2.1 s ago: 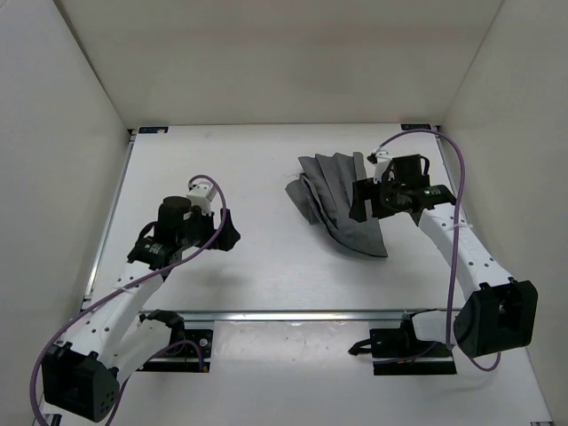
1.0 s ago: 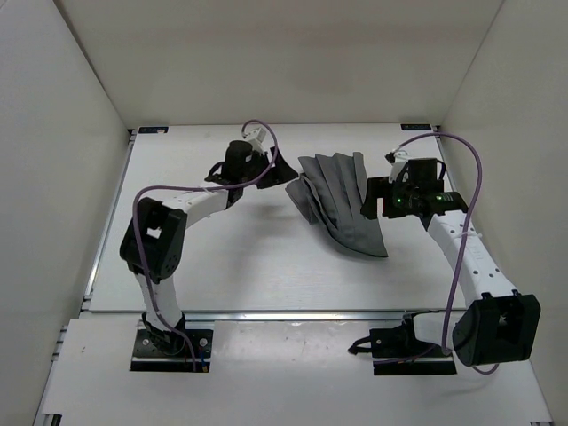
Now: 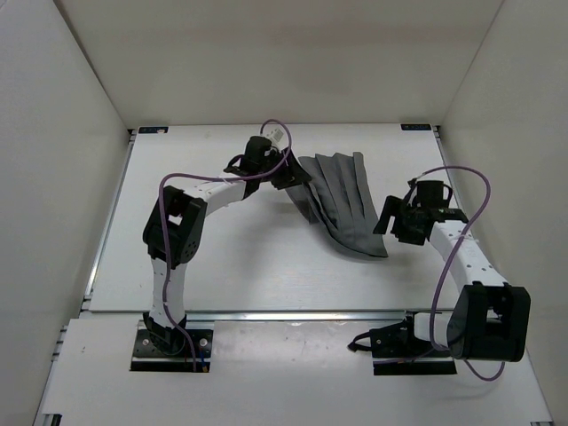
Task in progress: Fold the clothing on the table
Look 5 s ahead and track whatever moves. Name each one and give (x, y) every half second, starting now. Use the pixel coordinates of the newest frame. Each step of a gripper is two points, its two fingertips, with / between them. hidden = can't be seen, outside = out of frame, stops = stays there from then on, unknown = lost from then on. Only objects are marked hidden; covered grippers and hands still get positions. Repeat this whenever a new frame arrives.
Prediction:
grey pleated skirt: (342, 202) (342, 201) (339, 201) (314, 183) (306, 203) (302, 121) (288, 198) (290, 208) stops
robot's left gripper: (302, 182)/(310, 179) (299, 192)/(299, 192) (295, 196)/(295, 196) (242, 132)/(242, 132) (231, 142)/(231, 142) (227, 89)/(227, 89) (232, 244)/(232, 244) (222, 244)/(234, 241) (226, 252)/(240, 255) (224, 263)/(239, 267) (226, 263)/(240, 267)
robot's right gripper: (376, 231)/(400, 239) (378, 242)/(398, 254) (380, 239)/(382, 241) (386, 167)/(387, 167) (359, 148)/(361, 148) (368, 86)/(369, 86) (342, 232)/(344, 232) (338, 254)/(348, 256) (350, 256)/(359, 248) (353, 267)/(363, 256) (346, 262)/(357, 249)

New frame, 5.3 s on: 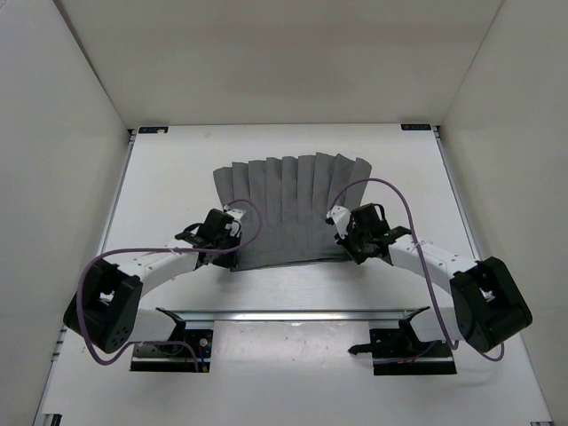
grey pleated skirt: (291, 210) (290, 224) (302, 235) (313, 234) (317, 228) (319, 225) (319, 225) (317, 225) (306, 229) (295, 228) (271, 230)
robot's left gripper: (236, 262)/(236, 262) (231, 249)/(231, 249) (228, 241)/(228, 241) (244, 211)/(244, 211) (244, 196)/(253, 194) (240, 219)/(252, 217) (236, 239)/(250, 236) (242, 237)/(242, 237) (237, 248)/(237, 248) (234, 259)/(234, 259) (233, 258)/(233, 258)
robot's right gripper: (348, 255)/(349, 253) (343, 248)/(345, 247) (357, 245)/(359, 243) (361, 219)/(363, 219) (366, 209)/(372, 210) (368, 209)/(391, 216) (371, 232)/(391, 242) (368, 246)/(387, 258) (360, 250)/(379, 263) (356, 240)/(358, 241) (265, 222)/(267, 222)

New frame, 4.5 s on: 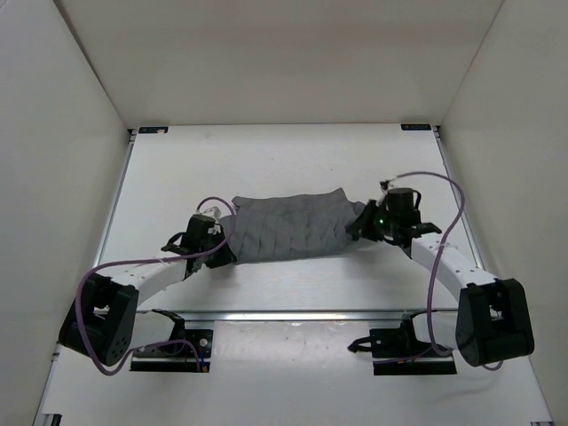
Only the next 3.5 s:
grey pleated skirt: (294, 227) (269, 231) (258, 231) (257, 232) (259, 228) (263, 224) stops
robot's left gripper: (234, 258)/(234, 258) (232, 258)/(232, 258) (229, 259)/(229, 259) (228, 260)/(228, 260) (217, 260)/(229, 257) (209, 249)/(220, 245) (209, 247)/(224, 244) (216, 239)/(240, 240)
robot's right gripper: (347, 229)/(349, 230) (260, 229)/(262, 229) (235, 236)/(236, 235) (231, 258)/(232, 257) (231, 251)/(233, 251) (233, 241)/(246, 236) (273, 223)/(288, 216) (295, 235)/(310, 230)

